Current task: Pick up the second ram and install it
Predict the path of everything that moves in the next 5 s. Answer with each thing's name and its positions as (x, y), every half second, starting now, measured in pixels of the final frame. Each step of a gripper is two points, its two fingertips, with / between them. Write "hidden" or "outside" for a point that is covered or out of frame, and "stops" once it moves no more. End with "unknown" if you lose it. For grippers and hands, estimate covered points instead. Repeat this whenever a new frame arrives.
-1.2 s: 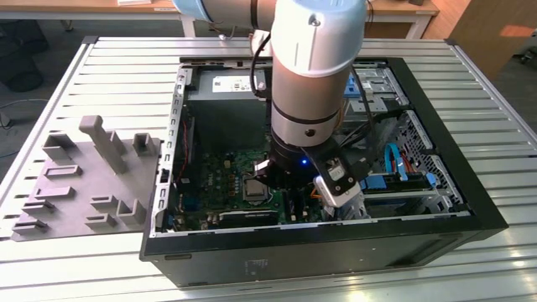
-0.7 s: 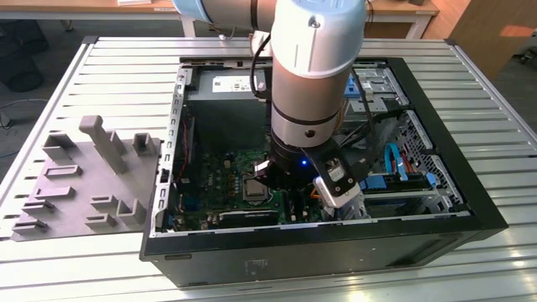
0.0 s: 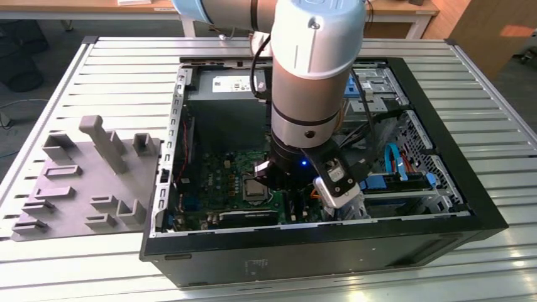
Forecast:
black robot gripper: (286, 190)/(294, 190) (286, 191)/(294, 191) (286, 191)/(294, 191) (286, 192)/(294, 192) (286, 191)/(294, 191) (286, 188)/(294, 188) (287, 185)/(294, 185) (287, 183)/(294, 183) (286, 179)/(294, 179) (286, 175)/(293, 175) (285, 171)/(292, 171)

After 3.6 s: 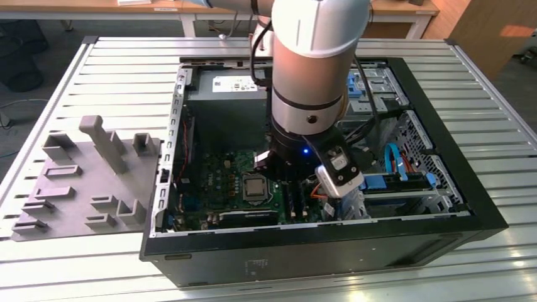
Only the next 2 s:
black robot gripper: (287, 182)/(294, 182) (286, 178)/(294, 178) (285, 174)/(293, 174) (285, 171)/(292, 171) (284, 167)/(291, 167)

